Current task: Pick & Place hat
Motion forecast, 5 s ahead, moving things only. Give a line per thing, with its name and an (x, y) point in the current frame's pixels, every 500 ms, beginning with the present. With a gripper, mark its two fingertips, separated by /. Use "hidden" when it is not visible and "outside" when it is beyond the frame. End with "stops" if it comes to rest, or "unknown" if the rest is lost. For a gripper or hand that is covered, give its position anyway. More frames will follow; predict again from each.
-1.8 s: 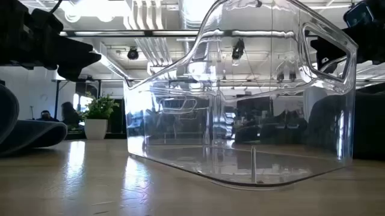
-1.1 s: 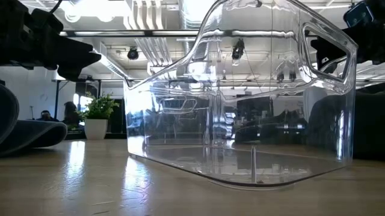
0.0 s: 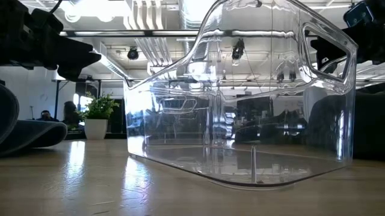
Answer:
dark baseball cap: (274, 128) (274, 128) (274, 128) (274, 128) (274, 128) (274, 128) (274, 128) (274, 128) (274, 128) (274, 128) (274, 112)
robot's right gripper: (317, 39)/(312, 43) (317, 36)/(312, 42) (300, 21)/(298, 27) (286, 35)/(284, 46) (271, 84)/(275, 87) (253, 110)/(254, 108) (255, 115)/(255, 111) (263, 118)/(260, 113) (254, 132)/(255, 127) (252, 135)/(254, 132) (246, 104)/(246, 104)

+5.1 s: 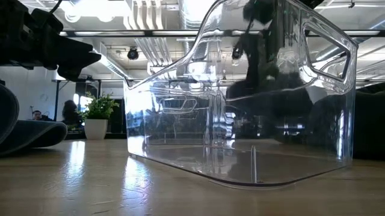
clear plastic bin: (241, 103) (241, 103) (241, 103) (242, 103) (257, 104) (279, 104) (287, 104) (282, 105) (194, 100) (172, 99) (172, 99)
dark baseball cap: (274, 108) (239, 35) (231, 49) (229, 67) (251, 85) (273, 93) (273, 97) (266, 96) (185, 108) (165, 111) (165, 111)
robot's right gripper: (244, 85)/(244, 85) (230, 2)/(230, 2) (212, 15)/(212, 15) outside (198, 66)/(199, 66) (216, 67)/(228, 83) (280, 34)/(286, 51) (345, 67)/(350, 85) (298, 58)/(310, 84) outside outside

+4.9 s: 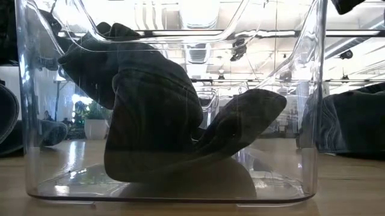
dark denim baseball cap: (355, 123) (355, 123) (355, 123) (355, 123) (347, 123) (340, 124) (332, 124) (317, 126) (302, 127) (282, 128) (278, 128)
robot's right gripper: outside outside outside outside outside outside outside outside (337, 123)/(358, 130) (298, 110)/(314, 120) (301, 97)/(317, 108)

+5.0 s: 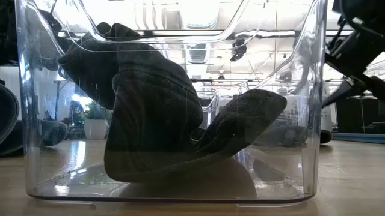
clear plastic bin: (172, 99) (172, 99) (172, 99) (172, 99) (172, 99) (172, 99) (172, 99) (172, 99) (172, 99) (150, 102) (128, 105)
dark baseball cap: (165, 111) (165, 111) (165, 111) (165, 111) (165, 111) (165, 111) (165, 111) (165, 111) (164, 115) (149, 113) (133, 110)
dark denim baseball cap: (278, 128) (278, 128) (276, 127) (273, 125) (268, 119) (257, 94) (235, 42) (214, 27) (177, 30) (150, 36) (123, 42)
robot's right gripper: (301, 97)/(317, 108) (311, 127)/(330, 139) (297, 121)/(311, 133) (289, 123)/(302, 135) (287, 119)/(290, 122) (280, 95)/(280, 95) (265, 14)/(265, 14) outside outside (201, 22)/(201, 22) (220, 99)/(220, 99)

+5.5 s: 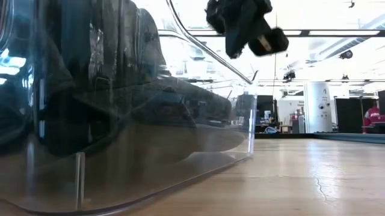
blue denim baseball cap: (15, 125) (15, 125) (15, 125) (15, 125) (15, 125) (15, 125) (15, 125) (15, 125) (20, 111) (83, 60) (147, 31)
robot's left gripper: (98, 64)/(91, 57) (99, 55)/(92, 54) (98, 50)/(91, 36) (100, 44)/(96, 28) (68, 62)/(68, 47) (25, 69)/(17, 51) outside outside outside (81, 4)/(81, 4) (129, 5)/(129, 4)
robot's right gripper: (230, 52)/(230, 52) (245, 59)/(245, 59) (248, 53)/(248, 53) (247, 52)/(247, 52) (252, 57)/(252, 57) (257, 60)/(257, 60) (259, 61)/(259, 61) (259, 62)/(259, 62) (260, 62)/(260, 62) (262, 58)/(262, 59) (260, 58)/(261, 58)

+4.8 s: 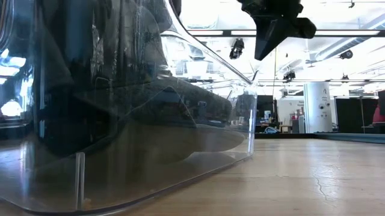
clear plastic bin: (105, 108) (105, 108) (105, 108) (105, 108) (105, 108) (105, 108) (105, 108) (105, 108) (105, 108) (103, 108) (95, 107)
dark baseball cap: (117, 108) (117, 108) (117, 108) (117, 108) (117, 108) (117, 108) (117, 108) (117, 108) (117, 108) (116, 108) (109, 108)
dark denim baseball cap: (96, 48) (96, 48) (96, 48) (96, 48) (96, 48) (96, 48) (96, 48) (96, 48) (96, 48) (94, 48) (84, 48)
blue denim baseball cap: (129, 24) (163, 53) hidden hidden hidden hidden hidden hidden hidden hidden hidden
robot's left gripper: outside (150, 31)/(150, 30) (165, 70)/(165, 70) (157, 86)/(158, 86) (166, 90)/(171, 91) (137, 59)/(146, 58) (42, 86)/(39, 84) (31, 140)/(30, 142) (66, 140)/(70, 139) (32, 142)/(33, 143) (7, 146)/(5, 143)
robot's right gripper: (257, 59)/(257, 59) (268, 55)/(268, 55) (277, 55)/(277, 55) (277, 55)/(277, 55) (276, 56)/(276, 56) (274, 58)/(274, 58) (230, 46)/(231, 47) (230, 45)/(230, 45) (232, 42)/(232, 43) (276, 81)/(276, 81) (228, 95)/(228, 95)

